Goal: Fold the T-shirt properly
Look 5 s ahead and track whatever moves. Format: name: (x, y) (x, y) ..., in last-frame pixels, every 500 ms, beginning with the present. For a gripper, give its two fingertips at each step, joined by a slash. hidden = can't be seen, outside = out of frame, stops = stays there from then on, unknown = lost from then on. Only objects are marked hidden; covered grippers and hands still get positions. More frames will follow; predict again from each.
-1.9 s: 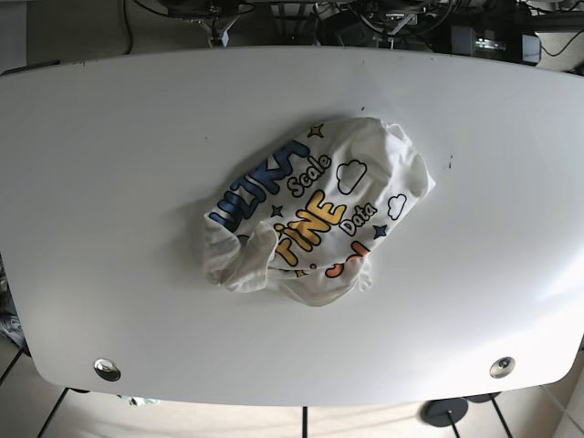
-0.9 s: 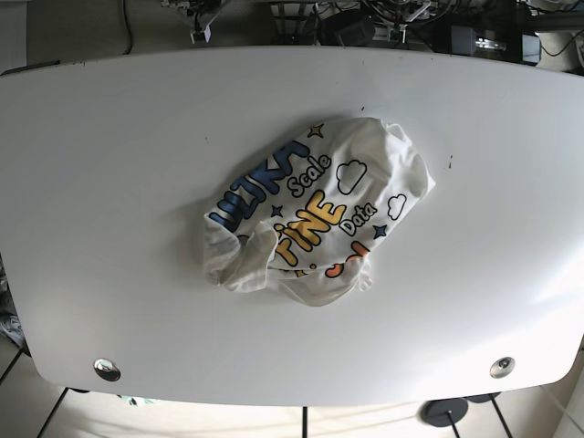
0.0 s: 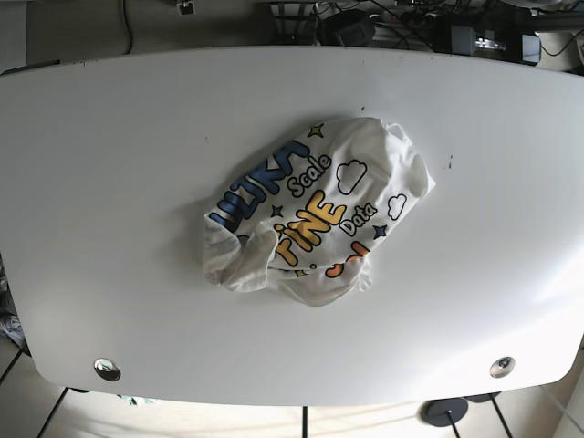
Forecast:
white printed T-shirt: (318, 212) (318, 212) (318, 212) (318, 212) (318, 212) (318, 212) (318, 212) (312, 215) (312, 245) (263, 325) (224, 328)
robot's left gripper: outside outside (467, 28)/(424, 26) (470, 70)/(426, 69) (479, 107)/(425, 108) (482, 121)/(427, 121) (482, 125)/(428, 124) (483, 126)/(428, 125) (476, 124)/(422, 122) (477, 125)/(423, 124) (452, 142)/(395, 131)
robot's right gripper: outside outside (186, 14)/(184, 14) (182, 95)/(178, 95) (190, 179)/(157, 182) (253, 229)/(213, 244) (284, 266)/(246, 279) (246, 261)/(242, 262) (236, 343)/(231, 344) outside outside

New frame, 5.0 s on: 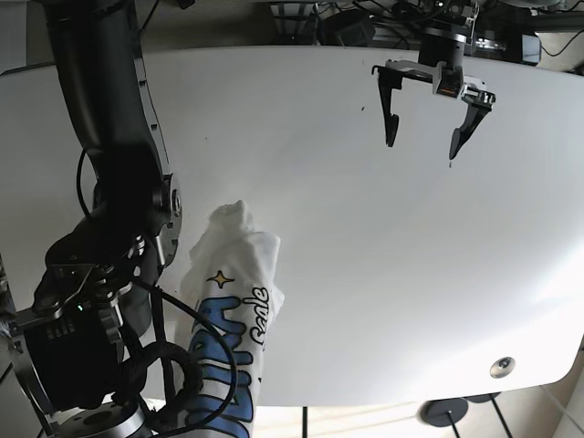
white printed T-shirt: (224, 328) (309, 302) (276, 319) (257, 328) (261, 327) (261, 327) (258, 328) (258, 331) (299, 334) (419, 370) (404, 331)
robot's left gripper: (452, 142)/(395, 131) (454, 142)/(397, 128) (458, 121)/(406, 102) (423, 142)/(374, 118) (372, 152)/(325, 122) (318, 188)/(271, 162) (279, 239)/(232, 217) (266, 228)/(265, 228) (427, 288)/(426, 288) outside (572, 332)/(571, 332)

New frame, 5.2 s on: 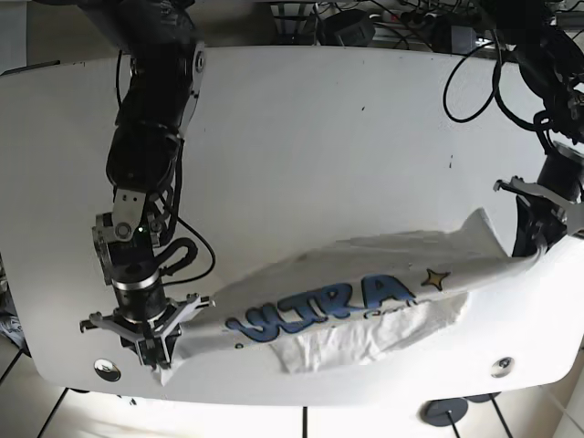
white printed T-shirt: (361, 296) (338, 223) (326, 207) (322, 200) (322, 199) (322, 199) (338, 184) (354, 164) (353, 161) (352, 164) (354, 167)
robot's left gripper: (528, 268)/(527, 268) (477, 133)/(476, 132) (512, 109)/(472, 101) (541, 207)/(498, 198) (505, 259)/(472, 261) (458, 261)/(440, 264) (504, 213)/(503, 213) (534, 123)/(513, 124) (531, 209)/(493, 204) (462, 270)/(431, 268) (414, 266)/(385, 260)
robot's right gripper: (163, 369)/(158, 370) (121, 223)/(117, 222) (135, 189)/(131, 189) (137, 192)/(133, 192) (137, 192)/(132, 192) (137, 193)/(133, 192) (132, 219)/(127, 219) (138, 245)/(134, 245) (141, 241)/(137, 240) (149, 239)/(145, 239) (151, 239)/(147, 239)

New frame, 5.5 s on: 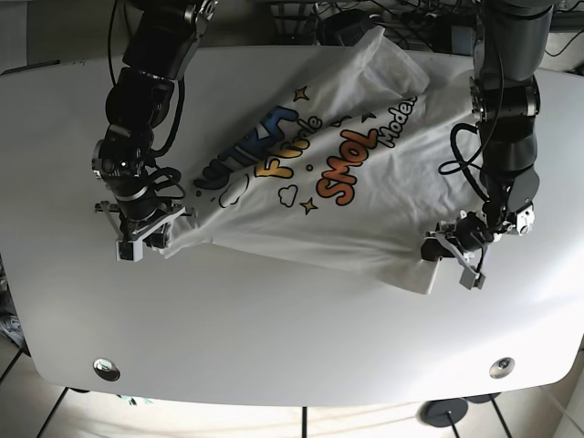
white printed T-shirt: (355, 171) (369, 181) (371, 185) (371, 185) (372, 186) (365, 257) (354, 372) (357, 352) (315, 235) (325, 221) (335, 206)
robot's left gripper: (429, 261)/(428, 261) (455, 279)/(454, 279) (462, 269)/(461, 269) (461, 261)/(460, 261) (461, 261)/(460, 261) (481, 311)/(480, 310) outside (526, 366)/(525, 366) (502, 185)/(502, 185) (517, 142)/(499, 136) (524, 222)/(498, 211)
robot's right gripper: (157, 245)/(154, 245) (209, 319)/(180, 318) (226, 239)/(186, 238) (223, 285)/(191, 277) (216, 280)/(214, 279) (179, 285)/(177, 285) outside (142, 339)/(140, 339) (192, 174)/(190, 175) (216, 128)/(182, 133) (207, 220)/(159, 227)

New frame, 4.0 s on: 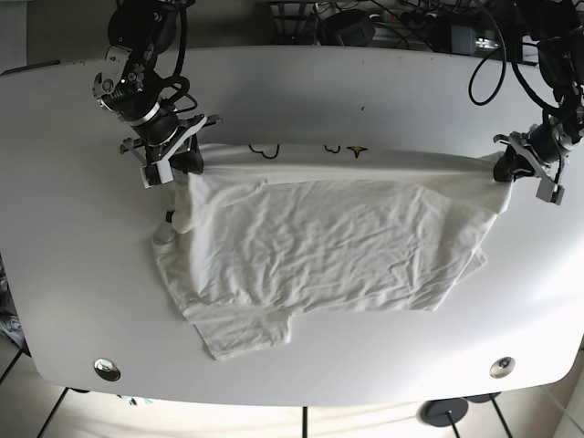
white printed T-shirt: (315, 235) (325, 221) (335, 206) (337, 203) (337, 203) (335, 203) stops
robot's left gripper: (502, 185)/(502, 185) (517, 142)/(499, 136) (524, 222)/(498, 211) (531, 263)/(504, 257) (548, 253)/(523, 252) (522, 251)/(498, 263) (490, 242)/(470, 257) (481, 250)/(467, 265) (493, 252)/(480, 268) (489, 259)/(486, 263) (492, 259)/(484, 268)
robot's right gripper: (192, 174)/(190, 175) (216, 128)/(182, 133) (207, 220)/(159, 227) (179, 261)/(143, 253) (203, 254)/(180, 249) (184, 246)/(182, 246) stops

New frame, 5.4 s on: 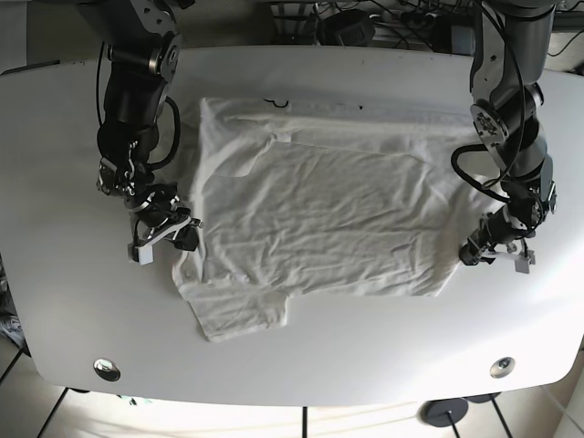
white printed T-shirt: (330, 203) (339, 207) (353, 254) (365, 338) (360, 370) (335, 221) (338, 190) (330, 174) stops
robot's left gripper: (477, 257)/(471, 263) (494, 285)/(493, 285) (530, 308)/(529, 308) (542, 423)/(540, 424) (556, 400)/(554, 400) (519, 194)/(518, 194) (536, 156)/(521, 151) (541, 147)/(508, 135) (536, 109)/(507, 99) (510, 108)/(507, 106) (546, 167)/(544, 165)
robot's right gripper: (190, 245)/(188, 245) (189, 245)/(187, 244) (191, 246)/(188, 246) (144, 409)/(140, 409) (133, 385)/(130, 385) (163, 187)/(161, 187) (176, 125)/(173, 126) (172, 125)/(163, 127) stops

